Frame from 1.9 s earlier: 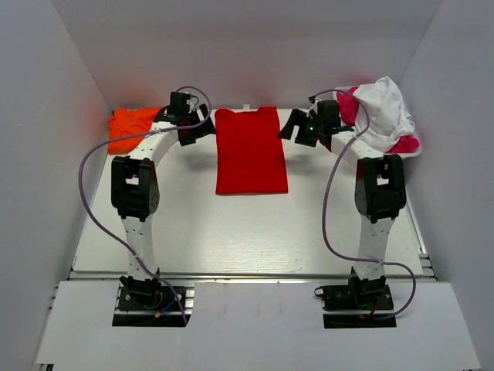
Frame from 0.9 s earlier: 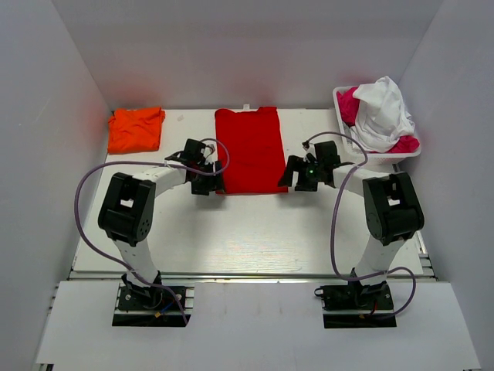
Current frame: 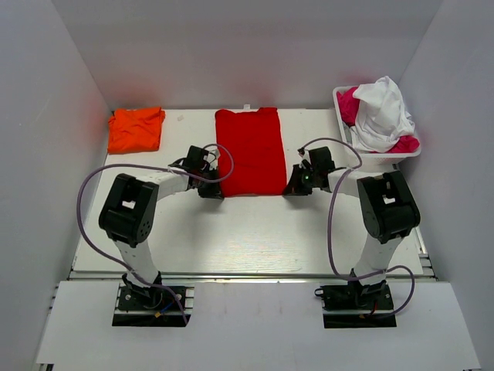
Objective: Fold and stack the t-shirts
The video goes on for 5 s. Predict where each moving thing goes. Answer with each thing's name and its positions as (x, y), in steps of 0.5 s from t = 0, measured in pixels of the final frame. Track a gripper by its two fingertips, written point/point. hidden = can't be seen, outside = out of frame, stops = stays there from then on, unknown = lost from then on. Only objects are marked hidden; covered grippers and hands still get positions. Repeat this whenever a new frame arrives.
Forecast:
red t-shirt: (250, 154) (257, 175) (262, 187) (262, 188) (266, 194) (266, 194) (265, 197) (268, 188) (268, 181) (266, 176) (264, 172)
robot's left gripper: (224, 197)/(224, 197) (223, 212)/(223, 212) (226, 191)/(226, 191) (226, 203)/(238, 204) (231, 242)/(247, 247) (237, 242)/(245, 245) (241, 247)/(241, 247) (249, 213)/(249, 213) (230, 184)/(230, 184) (233, 157)/(233, 157) (231, 155)/(231, 155)
robot's right gripper: (284, 193)/(284, 193) (294, 216)/(294, 216) (298, 200)/(298, 200) (296, 199)/(296, 199) (303, 237)/(303, 237) (302, 235)/(302, 235) (302, 231)/(302, 231) (306, 205)/(306, 205) (305, 172)/(305, 172) (303, 156)/(303, 156) (298, 151)/(298, 151)

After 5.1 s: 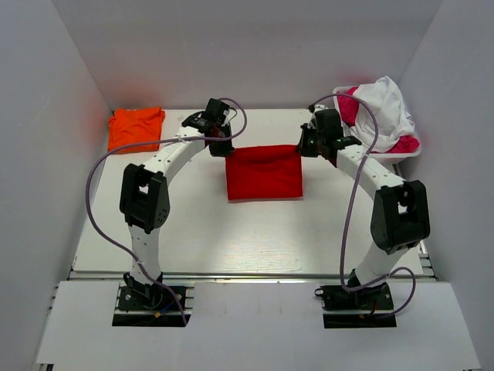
red t-shirt: (264, 172) (262, 171) (261, 169) (261, 169) (261, 169) (260, 169) (259, 169) (259, 169) (260, 168) (262, 166) (223, 142)
robot's left gripper: (230, 155)/(230, 155) (228, 153)/(228, 153) (204, 135)/(225, 130) (228, 154)/(248, 153) (232, 158)/(250, 157) (231, 154)/(250, 153) (215, 148)/(236, 148) (213, 171)/(232, 170) (226, 171)/(237, 170) (236, 168)/(236, 168) (208, 126)/(208, 126)
robot's right gripper: (297, 150)/(297, 150) (292, 148)/(292, 148) (283, 134)/(301, 136) (281, 151)/(298, 152) (272, 151)/(287, 154) (273, 152)/(287, 156) (288, 150)/(306, 150) (299, 164)/(319, 165) (303, 169)/(323, 170) (308, 172)/(330, 173) (311, 174)/(333, 175)

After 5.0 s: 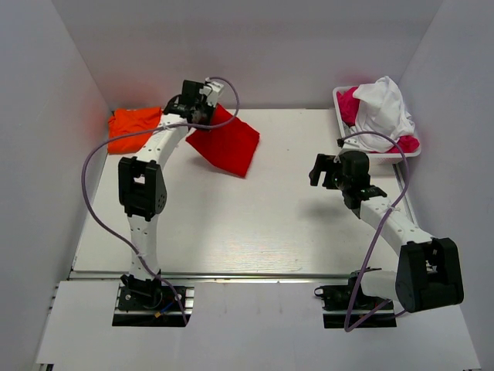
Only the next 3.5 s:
red t-shirt: (225, 142) (183, 129) (159, 125) (144, 120) (137, 126) (134, 128) stops
robot's left gripper: (208, 125)/(208, 125) (165, 110)/(165, 110) (144, 105)/(144, 105) (122, 96)/(122, 96) (107, 110)/(118, 112) (97, 112)/(121, 114) (139, 121)/(162, 120) (208, 168)/(232, 171)
robot's right gripper: (311, 174)/(333, 175) (312, 177)/(334, 178) (312, 178)/(334, 179) (307, 181)/(329, 183) (305, 176)/(326, 178) (302, 177)/(323, 178) (304, 171)/(325, 172) (308, 188)/(329, 189)

